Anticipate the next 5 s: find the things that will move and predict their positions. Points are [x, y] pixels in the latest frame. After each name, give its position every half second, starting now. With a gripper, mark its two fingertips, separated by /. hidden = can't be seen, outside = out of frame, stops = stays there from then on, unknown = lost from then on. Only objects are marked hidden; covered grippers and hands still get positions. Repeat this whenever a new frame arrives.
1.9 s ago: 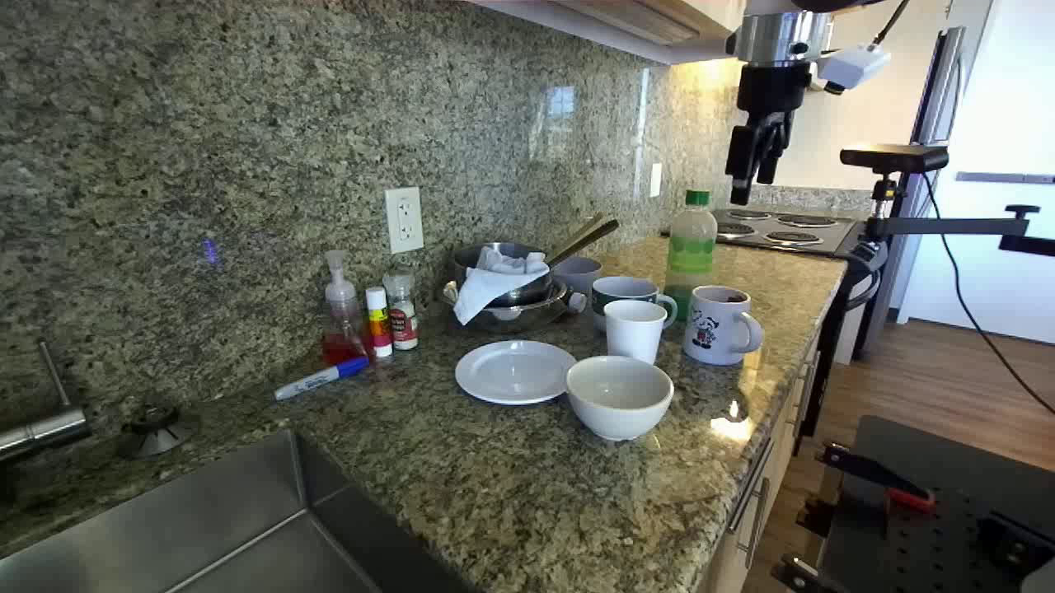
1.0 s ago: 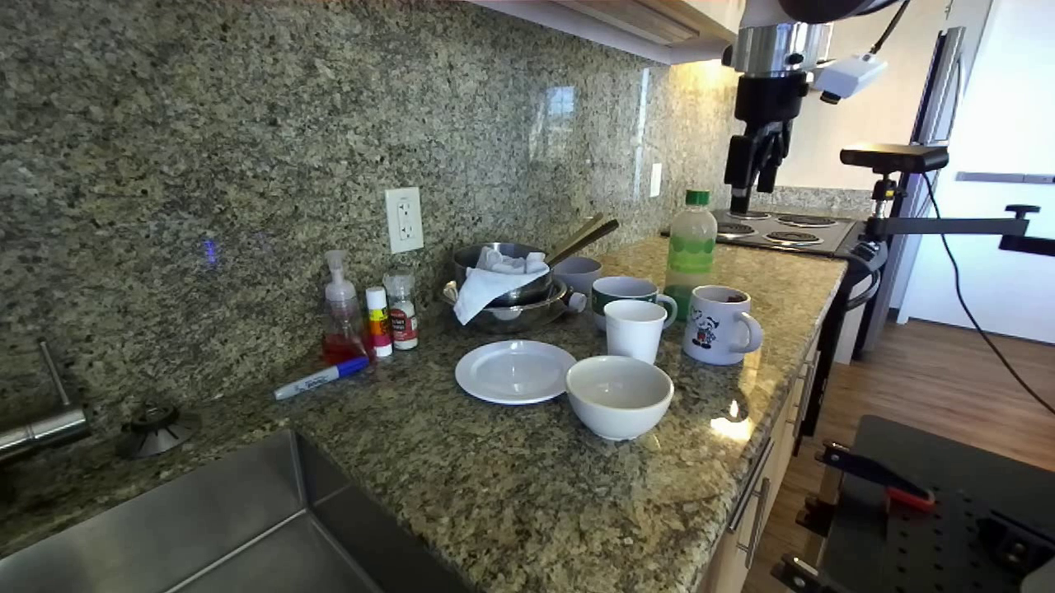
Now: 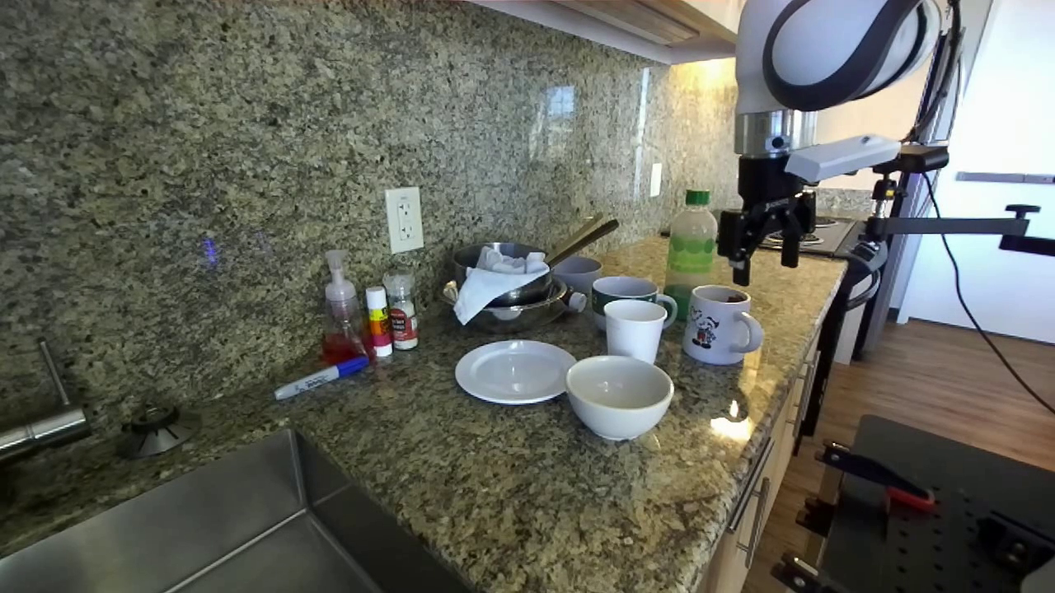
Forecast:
white Mickey Mouse mug: [720, 324] [720, 324] [720, 324] [720, 324] [720, 324] [720, 324] [716, 324] [711, 321] [702, 316] stops
gripper: [785, 266]/[742, 283] [790, 290]/[743, 302] [773, 299]/[724, 307] [773, 320]/[722, 327] [773, 330]/[723, 337] [759, 337]/[732, 340] [751, 338]/[739, 339] [745, 330]/[733, 332] [730, 309]/[720, 311] [727, 297]/[717, 300] [729, 300]/[719, 302]

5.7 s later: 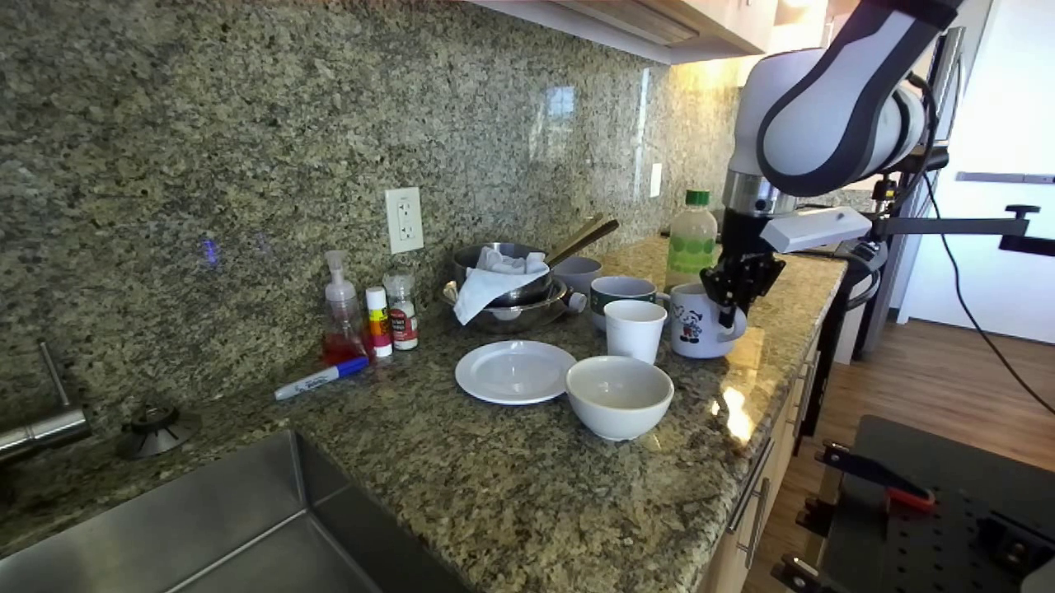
white Mickey Mouse mug: [705, 320] [704, 322] [702, 324] [701, 326] [701, 326] [705, 324] [704, 317] [697, 300] [697, 280] [684, 253] [657, 236]
gripper: [737, 321]/[727, 324] [738, 333]/[723, 337] [749, 330]/[712, 342] [748, 330]/[706, 344] [739, 339]/[716, 347] [729, 340]/[724, 342] [722, 334]/[720, 335] [716, 317]/[713, 318] [716, 297]/[713, 298] [705, 263]/[702, 264] [677, 248]/[674, 249]

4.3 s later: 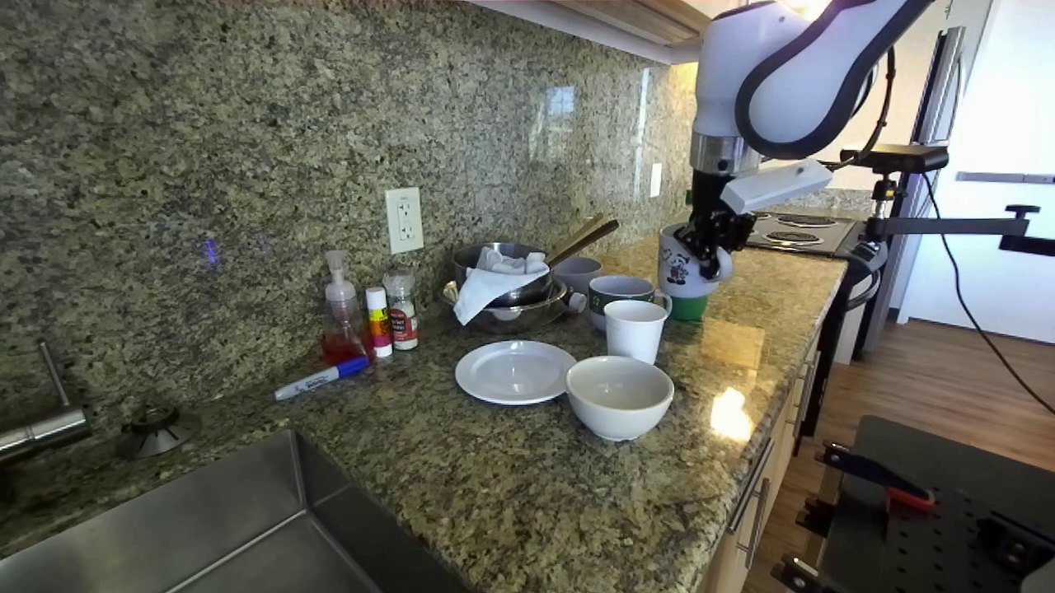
white Mickey Mouse mug: [691, 260] [669, 237] [630, 236] [596, 249] [573, 272] [552, 295] [542, 316] [535, 336] [531, 342] stops
gripper: [709, 274]/[707, 275] [688, 251]/[685, 252] [650, 249]/[647, 250] [617, 262]/[615, 263] [598, 281]/[596, 282] [577, 307]/[575, 308] [565, 331]/[563, 332] [561, 352]/[559, 353] [558, 354]/[556, 355] [556, 351]/[551, 353] [560, 336]/[539, 350]

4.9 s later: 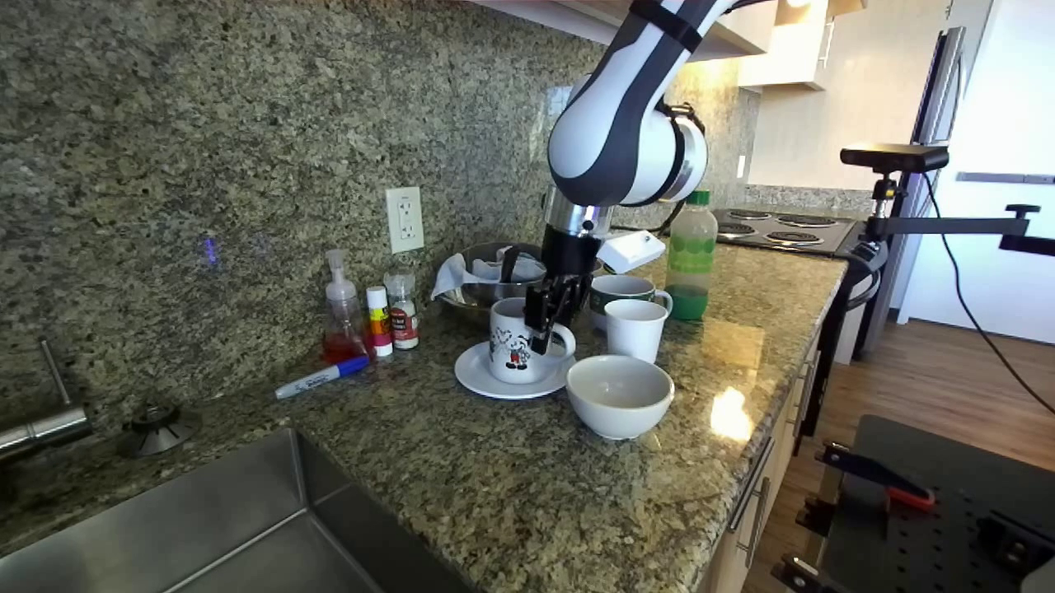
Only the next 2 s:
gripper: [559, 338]/[540, 350] [567, 322]/[537, 340] [583, 295]/[555, 311] [611, 259]/[581, 272] [649, 240]/[618, 250]

